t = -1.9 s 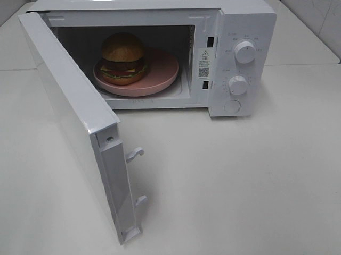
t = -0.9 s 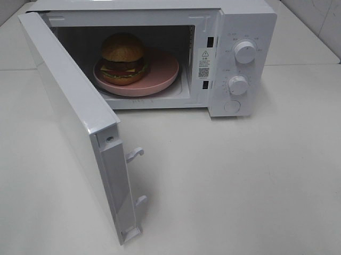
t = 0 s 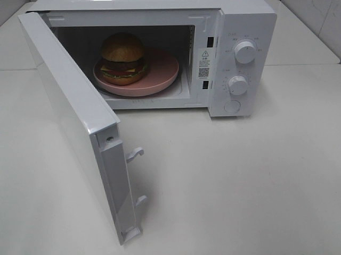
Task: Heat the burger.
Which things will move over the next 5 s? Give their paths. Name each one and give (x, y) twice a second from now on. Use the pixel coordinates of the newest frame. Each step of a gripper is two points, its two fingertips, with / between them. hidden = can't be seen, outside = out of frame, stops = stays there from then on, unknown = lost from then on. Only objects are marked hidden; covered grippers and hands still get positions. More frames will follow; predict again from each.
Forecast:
white microwave door: (81, 120) (81, 120) (81, 120) (81, 120) (81, 120) (81, 120) (81, 120) (81, 120) (81, 120) (100, 106) (121, 81)
left gripper: outside outside outside outside outside outside outside outside (17, 69)/(21, 73) (41, 66)/(45, 70) (70, 62)/(74, 66)

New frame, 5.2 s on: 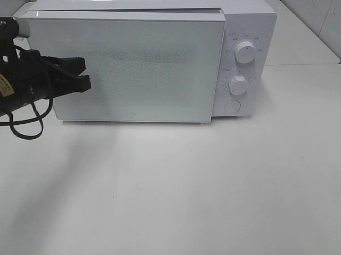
left gripper: (80, 61)/(84, 64) (109, 56)/(113, 58) (141, 62)/(146, 65) (171, 59)/(175, 61) (182, 55)/(195, 59) (177, 58)/(226, 67) (136, 89)/(201, 100) (83, 124)/(148, 138) (32, 137)/(81, 152) (0, 126)/(17, 137) outside

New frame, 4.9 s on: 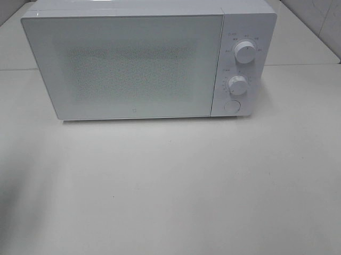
right gripper: outside outside outside outside outside outside outside outside outside (305, 60)/(340, 60) (298, 62)/(340, 62)

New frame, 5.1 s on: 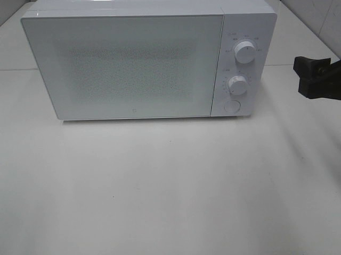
right gripper: (297, 63)/(340, 63) (269, 65)/(317, 65) (253, 82)/(301, 81) (244, 94)/(290, 92) (236, 97)/(281, 95) (228, 88)/(271, 86) (219, 86)/(260, 84) (218, 86)/(258, 83) (220, 88)/(259, 86) (220, 92)/(258, 89) (225, 86)/(252, 84)

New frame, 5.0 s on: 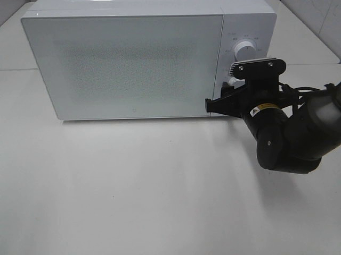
right gripper: (226, 86)/(252, 84) (229, 84)/(247, 86) (230, 80)/(246, 90) (236, 77)/(240, 92) (240, 76)/(235, 94) (240, 76)/(235, 94) (240, 75)/(235, 96) (240, 72)/(236, 100) (240, 67)/(236, 102) (249, 60)/(249, 99) (249, 44)/(265, 80)

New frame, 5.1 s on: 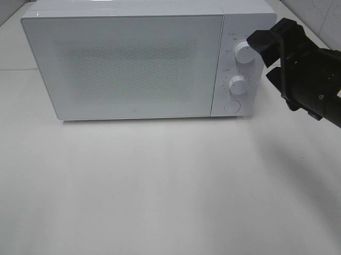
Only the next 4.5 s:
right gripper: (249, 40)/(269, 76) (243, 54)/(271, 58) (269, 79)/(288, 51) (325, 97)/(340, 85) outside outside outside outside outside outside

